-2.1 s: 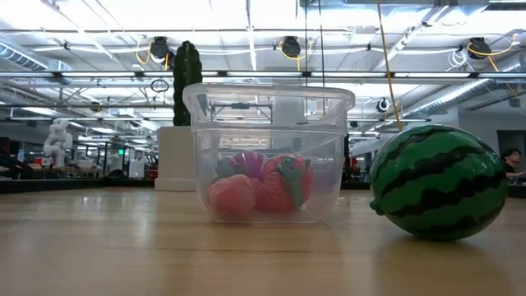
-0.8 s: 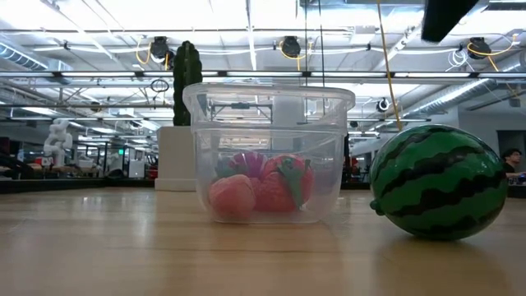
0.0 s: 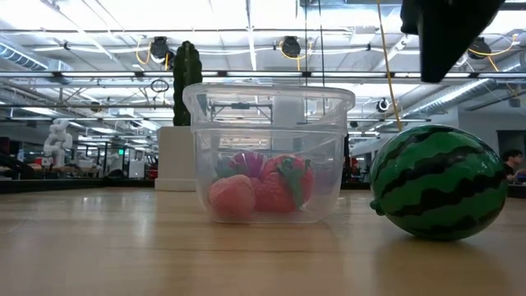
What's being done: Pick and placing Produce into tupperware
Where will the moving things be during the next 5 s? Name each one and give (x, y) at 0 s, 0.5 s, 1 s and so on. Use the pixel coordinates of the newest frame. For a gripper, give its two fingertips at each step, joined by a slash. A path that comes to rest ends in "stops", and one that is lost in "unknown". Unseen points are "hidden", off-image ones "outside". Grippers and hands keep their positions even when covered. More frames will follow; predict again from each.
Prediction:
toy watermelon: (439, 183) (439, 183) (439, 183) (439, 183) (439, 183) (439, 183) (441, 183) (443, 183) (445, 183) (438, 180) (426, 127)
robot's right gripper: (463, 11)/(432, 80) outside/(462, 75) outside/(458, 68) outside/(439, 71) outside/(402, 98) (440, 89)/(410, 153) (423, 166)/(404, 203) (425, 192)/(404, 222) (426, 193)/(403, 222) (422, 201)/(408, 223) (408, 139)/(400, 176)

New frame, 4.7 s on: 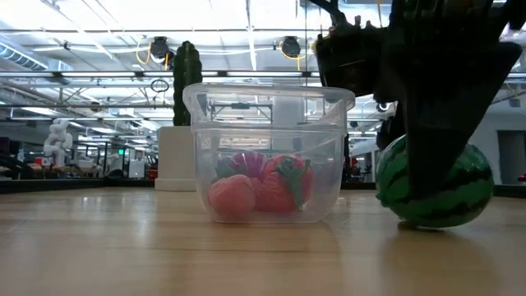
toy watermelon: (435, 179) (404, 88) (320, 3) (278, 6) (279, 62) (273, 76) (268, 81) (265, 87) (260, 97) (260, 101) (260, 114)
robot's right gripper: (421, 194)/(409, 217) (400, 90)/(393, 140) outside/(293, 27) outside/(262, 43) (263, 47)/(268, 95) (259, 68)/(265, 113) (249, 75)/(254, 121) (241, 67)/(244, 115) (240, 86)/(242, 133) stops

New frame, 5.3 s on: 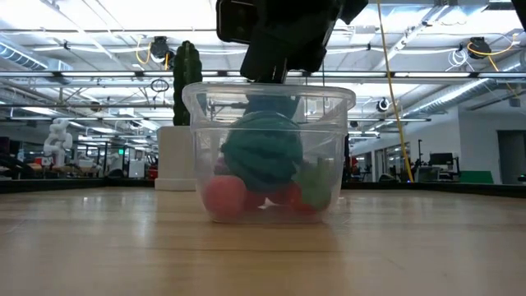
robot's left gripper: outside outside outside outside outside (151, 18)/outside outside outside (125, 10)/outside (154, 39)/(134, 13) (158, 31)/(139, 9)
robot's right gripper: (247, 75)/(242, 133) outside/(228, 64) outside outside outside outside/(409, 20) outside outside outside outside/(437, 15) outside/(420, 4)

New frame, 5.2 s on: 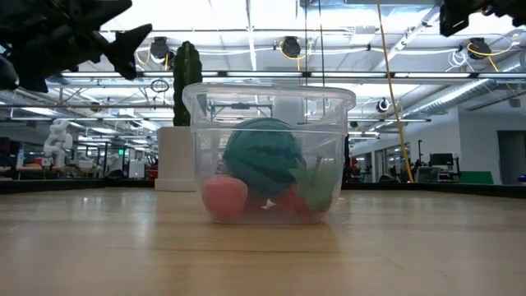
robot's left gripper: (151, 24)/(130, 0) (142, 20)/outside (125, 12)/outside (128, 33)/(106, 9) (131, 41)/(113, 19) (133, 58)/(117, 39) (139, 72)/(127, 55) (139, 86)/(137, 70) (133, 91)/(137, 76) (129, 90)/(133, 74) (129, 80)/(124, 55)
robot's right gripper: outside outside outside outside outside/(435, 19) (488, 8)/(423, 50) (473, 27)/(417, 64) (446, 36)/(405, 70) (407, 65)/(392, 92) (403, 73)/(391, 99) (405, 71)/(392, 99)

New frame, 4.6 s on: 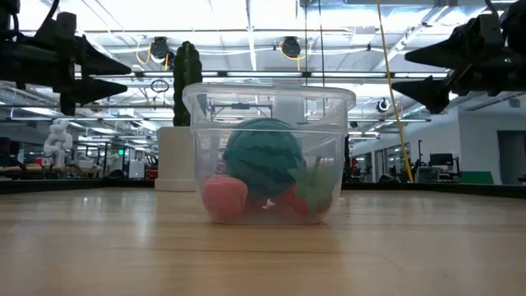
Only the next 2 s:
robot's left gripper: (129, 88)/(132, 71) (129, 79)/(123, 54) stops

